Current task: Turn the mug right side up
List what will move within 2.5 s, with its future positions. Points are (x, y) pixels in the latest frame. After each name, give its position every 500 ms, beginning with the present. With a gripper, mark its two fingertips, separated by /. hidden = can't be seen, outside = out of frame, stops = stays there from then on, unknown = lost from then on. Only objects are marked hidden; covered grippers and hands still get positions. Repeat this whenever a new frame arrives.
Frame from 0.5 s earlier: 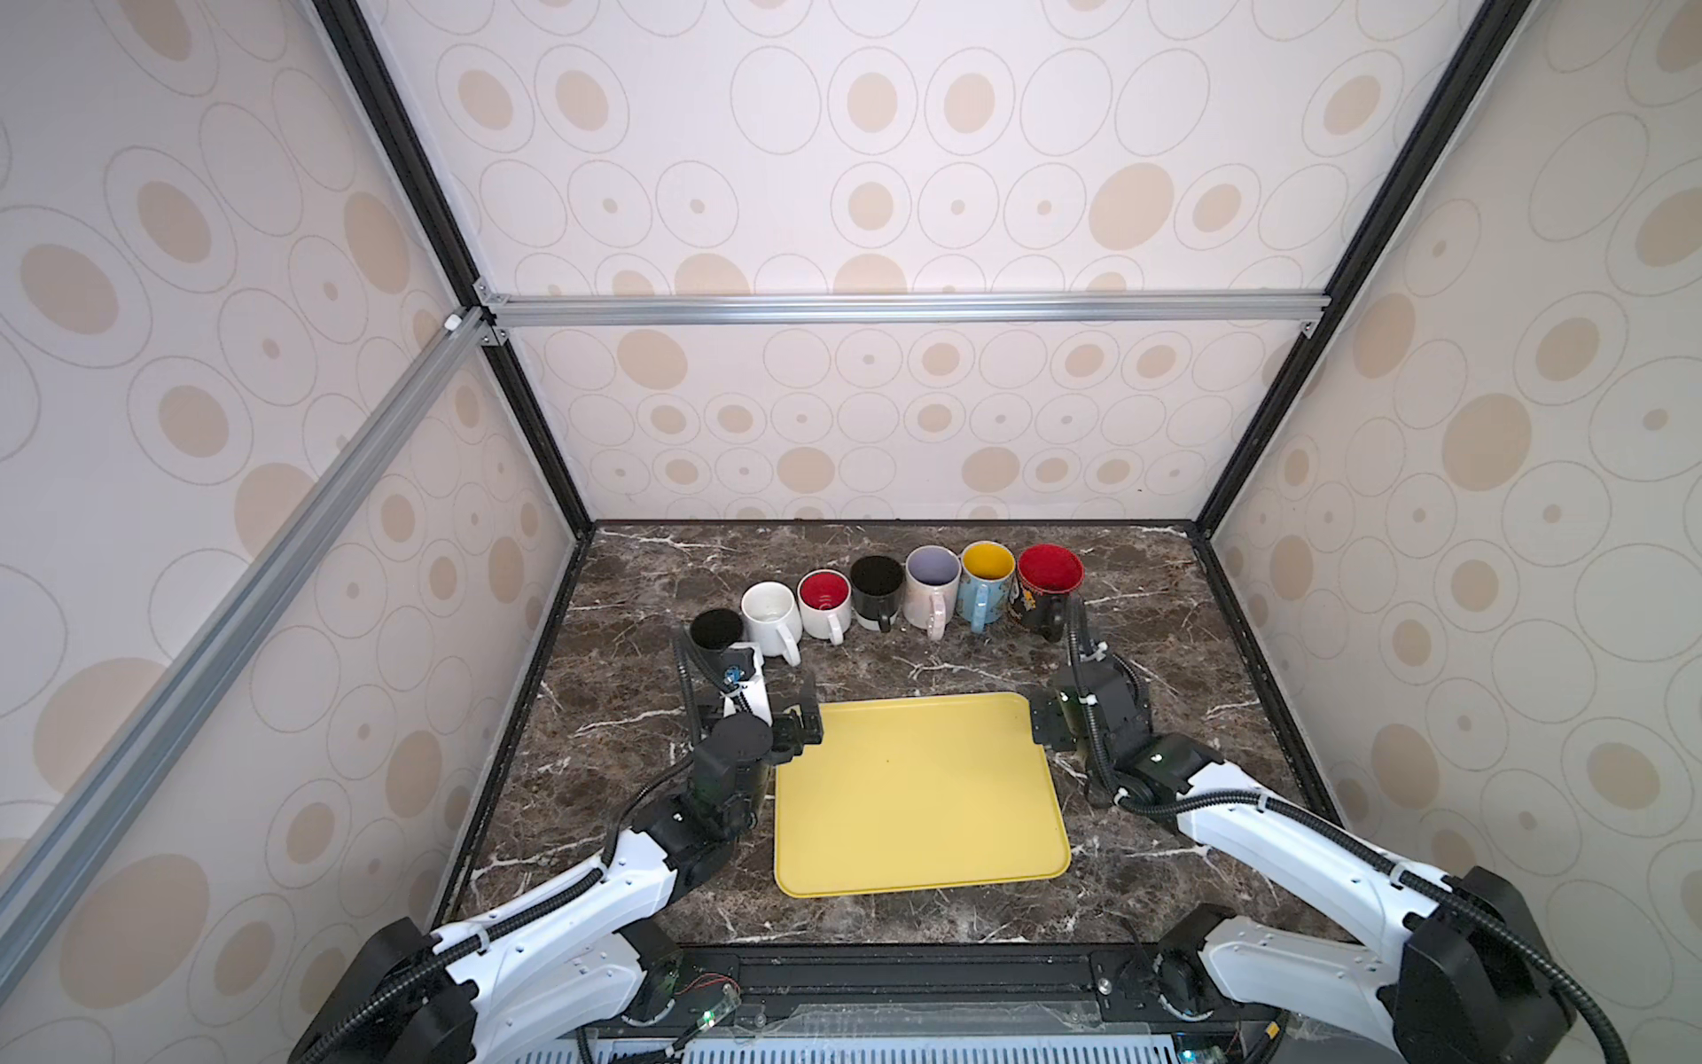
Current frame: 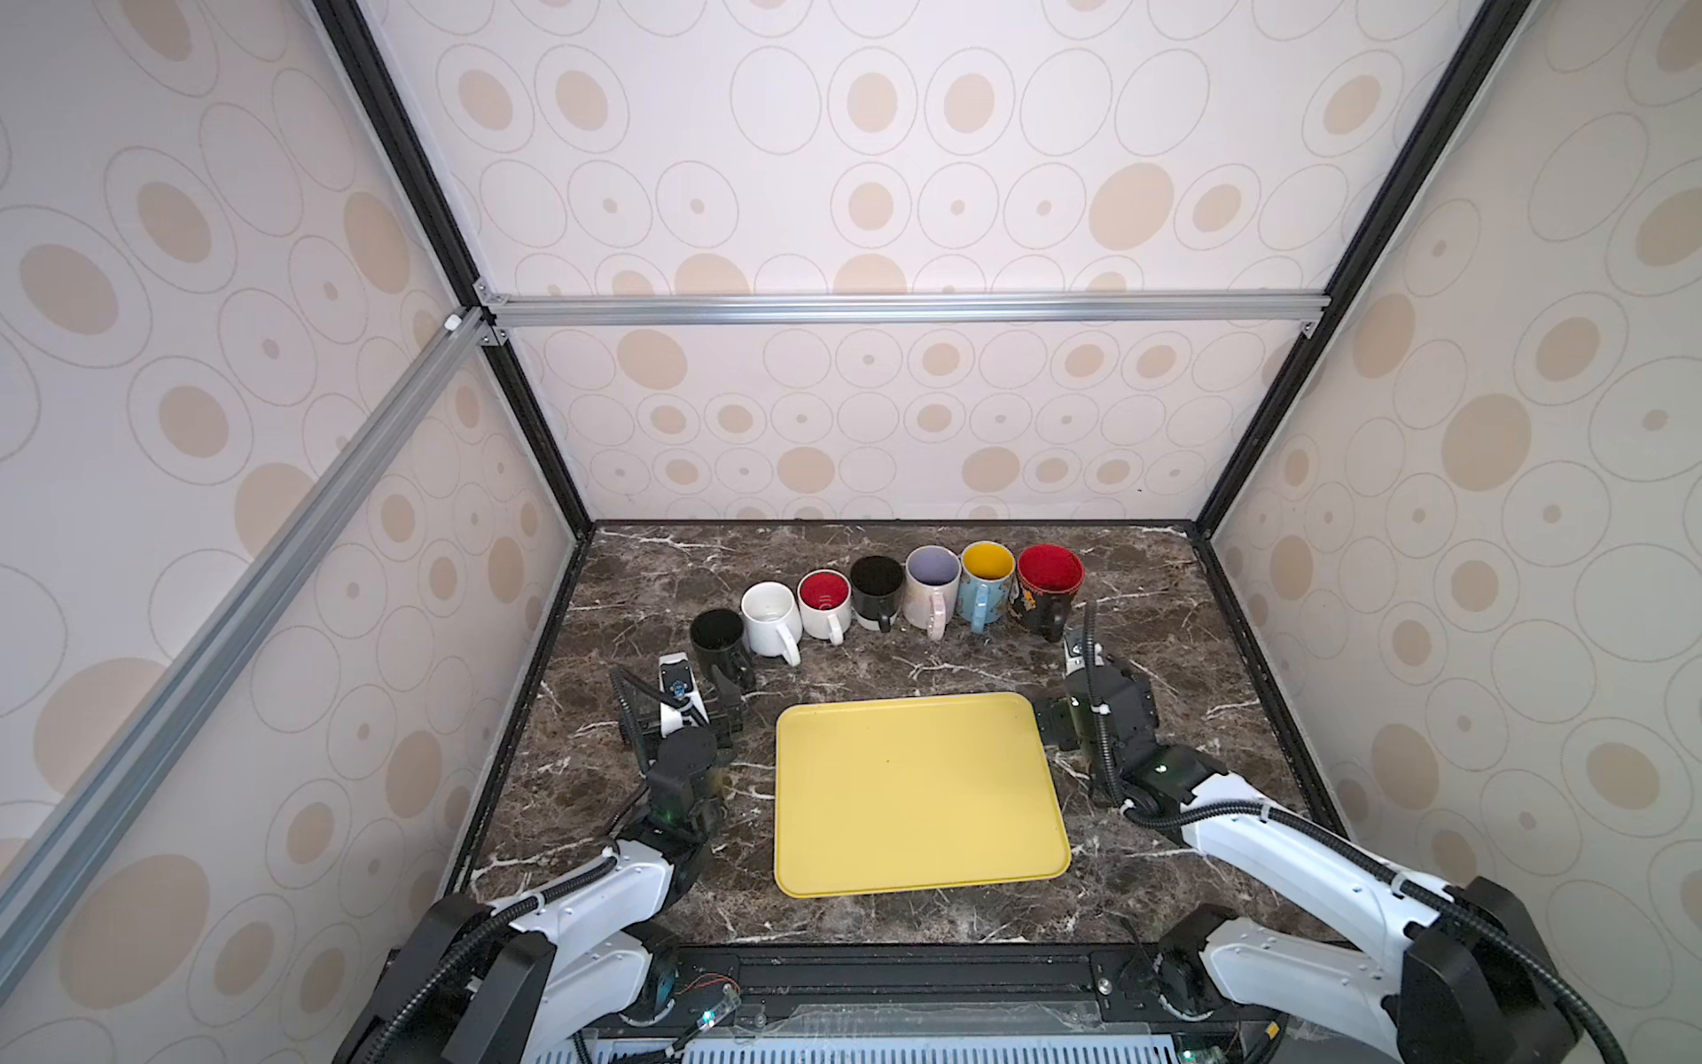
robot's right gripper: (1051, 689)/(1120, 675) (1075, 674)/(1146, 669) (1100, 674)/(1166, 679) (1091, 664)/(1154, 668) stops

